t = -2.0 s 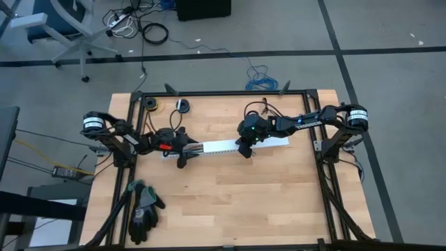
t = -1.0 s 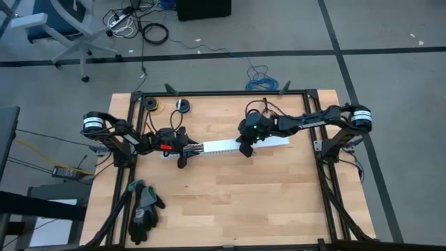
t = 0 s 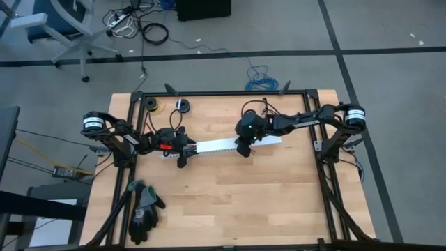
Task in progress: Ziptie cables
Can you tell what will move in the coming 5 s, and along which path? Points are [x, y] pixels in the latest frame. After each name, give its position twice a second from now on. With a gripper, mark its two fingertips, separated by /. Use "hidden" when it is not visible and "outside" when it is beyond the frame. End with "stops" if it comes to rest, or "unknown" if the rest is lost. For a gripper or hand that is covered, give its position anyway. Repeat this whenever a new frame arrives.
robot's left gripper: [199, 145]/[200, 153] [199, 144]/[200, 155] [193, 147]/[193, 158] [191, 148]/[191, 159] [192, 148]/[193, 158] [195, 147]/[196, 155] [201, 143]/[201, 152] [201, 143]/[202, 153] [199, 144]/[200, 155] [197, 146]/[199, 157] [191, 146]/[193, 157]
robot's right gripper: [235, 143]/[235, 143] [235, 143]/[235, 143] [235, 143]/[235, 143] [235, 142]/[235, 142] [235, 142]/[235, 142] [242, 137]/[242, 137] [237, 141]/[237, 141] stops

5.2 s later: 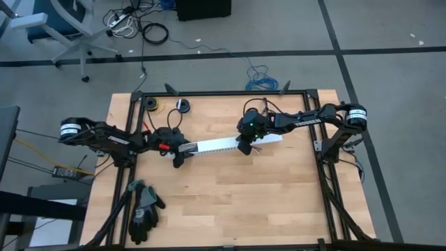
robot's right gripper: [237, 140]/[237, 140] [237, 140]/[237, 140] [237, 138]/[237, 138] [249, 138]/[249, 138] [233, 139]/[233, 139] [241, 140]/[241, 140] [234, 139]/[234, 139] [223, 142]/[223, 142] [219, 137]/[219, 137] stops

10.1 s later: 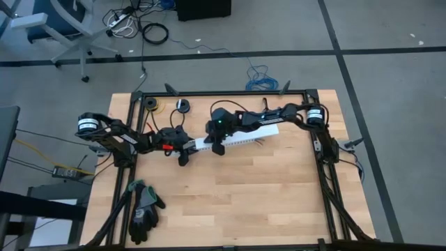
robot's right gripper: [206, 144]/[206, 144] [205, 142]/[205, 142] [206, 137]/[206, 137] [217, 138]/[217, 138] [216, 138]/[216, 138] [217, 138]/[217, 138] [216, 138]/[216, 138] [226, 135]/[226, 135] [205, 140]/[205, 140] [204, 139]/[204, 139] [206, 136]/[206, 136]

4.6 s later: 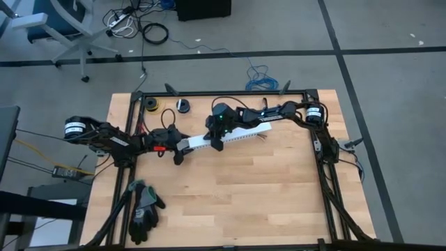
robot's left gripper: [190, 137]/[194, 150] [189, 139]/[193, 151] [187, 141]/[191, 152] [190, 138]/[194, 149] [192, 139]/[195, 149] [197, 138]/[200, 148] [199, 139]/[202, 149] [202, 135]/[205, 146] [189, 138]/[192, 150] [185, 139]/[189, 150] [189, 141]/[192, 151]
robot's right gripper: [204, 139]/[204, 139] [206, 136]/[206, 136] [210, 137]/[210, 137] [224, 130]/[224, 130] [228, 130]/[228, 130] [227, 132]/[227, 132] [211, 137]/[211, 137] stops

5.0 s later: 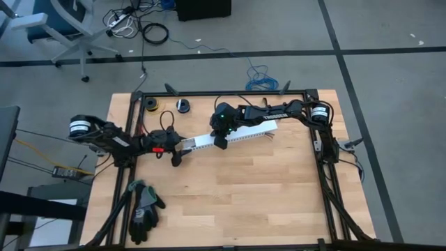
white duct cover: [235, 133] [236, 133] [233, 133] [230, 134] [230, 135] [230, 135] [235, 134] [242, 132] [247, 133] stops
white slotted cable duct with wires: [223, 139] [224, 139] [224, 138] [224, 138] [224, 139] [225, 138] [231, 137] [238, 136] [243, 136] stops
robot's left gripper: [189, 141]/[192, 151] [191, 141]/[193, 150] [191, 142]/[193, 150] [191, 141]/[193, 150] [191, 142]/[193, 150] [194, 139]/[196, 149] [190, 140]/[193, 150] [190, 135]/[193, 145] [194, 137]/[196, 148] [199, 136]/[201, 147] [207, 141]/[209, 151]
robot's right gripper: [213, 136]/[213, 136] [214, 135]/[214, 135] [233, 133]/[233, 133] [214, 138]/[214, 138] [208, 139]/[208, 139] [209, 139]/[209, 139] [211, 139]/[211, 139] [224, 137]/[224, 137] [232, 136]/[232, 136] stops

